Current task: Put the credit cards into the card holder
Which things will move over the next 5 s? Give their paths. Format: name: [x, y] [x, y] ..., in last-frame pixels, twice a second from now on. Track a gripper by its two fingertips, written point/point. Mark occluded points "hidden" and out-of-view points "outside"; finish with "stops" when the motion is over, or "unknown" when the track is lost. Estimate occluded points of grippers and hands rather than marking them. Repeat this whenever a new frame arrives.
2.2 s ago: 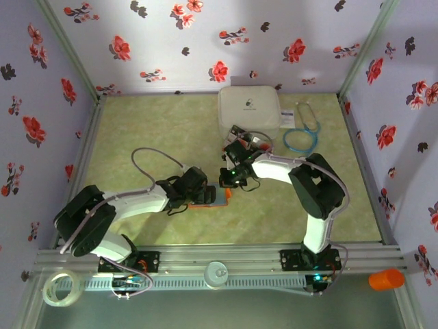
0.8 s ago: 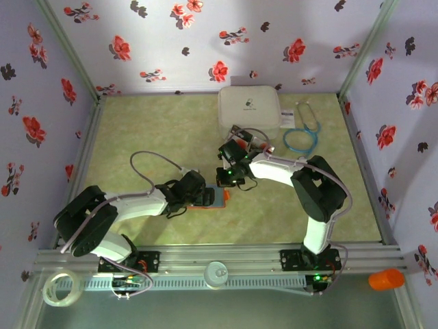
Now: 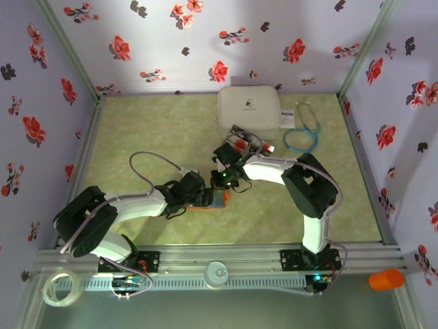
robot's left gripper: [187, 193]/[208, 194] [187, 194]/[204, 194] [187, 194]/[203, 194] [187, 194]/[203, 194] [183, 192]/[204, 193] [166, 184]/[189, 180] [157, 186]/[180, 181] [157, 188]/[180, 183] [162, 188]/[184, 183] [170, 186]/[192, 182] [175, 186]/[197, 184]
robot's right gripper: [213, 187]/[214, 187] [210, 187]/[215, 187] [209, 185]/[216, 185] [205, 185]/[213, 186] [204, 184]/[211, 185] [196, 184]/[202, 186] [185, 194]/[192, 196] [185, 189]/[192, 192] [208, 177]/[216, 179] [224, 191]/[231, 190] [239, 192]/[239, 192]

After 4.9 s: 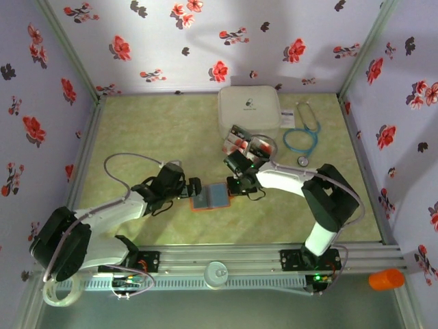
red and white credit card: hidden hidden [257, 161] [257, 161] [255, 161] [253, 161] [242, 169] [224, 182] [217, 191] stops
robot's right gripper: [235, 191]/[236, 191] [239, 185]/[249, 184] [253, 156]/[262, 155] [256, 157]/[262, 155] [256, 160]/[261, 158] [256, 159]/[256, 159] [248, 154]/[249, 153] [226, 177]/[227, 177] [220, 190]/[220, 190] stops

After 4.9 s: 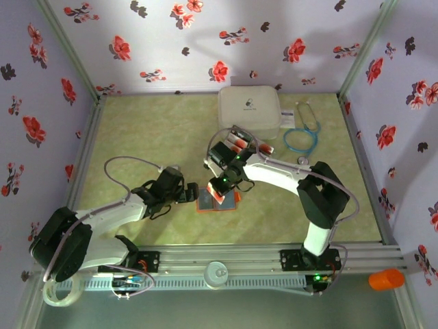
robot's left gripper: [172, 192]/[194, 189] [176, 197]/[199, 197] [180, 196]/[203, 199] stops

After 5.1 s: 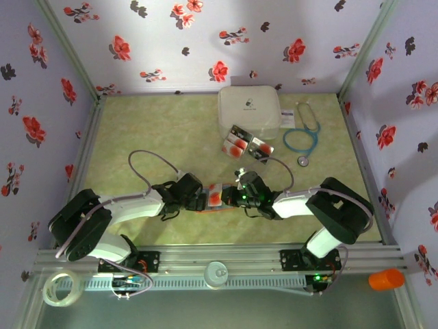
red and white credit card: [215, 195] [216, 197] [214, 198] [211, 199] [208, 199] [205, 199] [203, 200] [201, 200] [198, 201] stops
robot's left gripper: [177, 197]/[201, 200] [177, 197]/[201, 200] [177, 197]/[201, 200] [177, 197]/[200, 200] [164, 198]/[188, 197] [162, 202]/[186, 201] [162, 202]/[186, 201] [162, 202]/[186, 201] [162, 201]/[186, 201] [157, 197]/[181, 192] [152, 207]/[174, 199]
robot's right gripper: [221, 195]/[221, 196] [223, 198]/[223, 198] [221, 199]/[222, 199] [216, 200]/[216, 200] [216, 200]/[216, 200] [213, 199]/[213, 199] [215, 199]/[218, 199] [212, 198]/[213, 198] [204, 199]/[205, 199] stops

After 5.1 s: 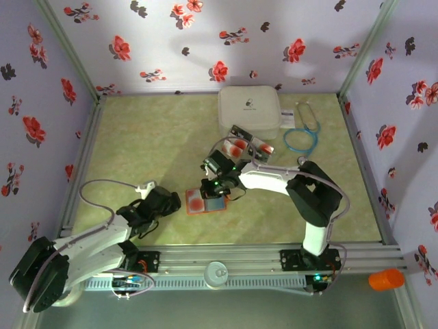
robot's left gripper: [152, 207]/[174, 198] [153, 204]/[175, 196] [161, 193]/[185, 188] [163, 191]/[187, 188] [169, 186]/[192, 183] [173, 183]/[196, 181] [180, 185]/[203, 185] [183, 192]/[206, 193] [187, 192]/[210, 194] [190, 193]/[213, 195] [191, 193]/[209, 195]
robot's right gripper: [203, 197]/[204, 196] [201, 200]/[201, 200] [200, 189]/[207, 188] [223, 195]/[233, 193] [233, 193]/[234, 192] [239, 194]/[244, 194] [227, 181]/[229, 181] [226, 186]/[227, 186] [221, 189]/[222, 189] [218, 189]/[218, 189] [217, 189]/[217, 189]

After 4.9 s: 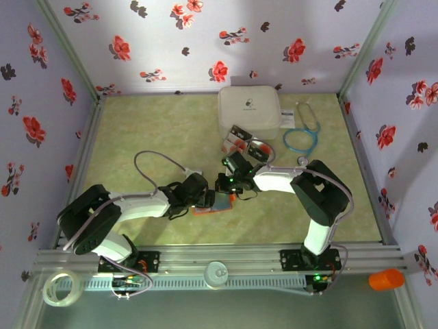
robot's left gripper: [191, 193]/[211, 196] [192, 193]/[209, 195] [192, 193]/[208, 195] [187, 189]/[209, 191] [164, 184]/[187, 181] [159, 190]/[182, 185] [166, 192]/[188, 188] [177, 190]/[199, 187] [177, 191]/[199, 188] [180, 194]/[202, 192] [186, 193]/[208, 191]
robot's right gripper: [217, 189]/[217, 189] [215, 185]/[221, 186] [215, 188]/[224, 189] [211, 185]/[219, 187] [196, 193]/[206, 195] [192, 195]/[202, 197] [205, 175]/[215, 178] [230, 176]/[239, 177] [226, 189]/[236, 189] [235, 192]/[235, 192] [234, 196]/[234, 196]

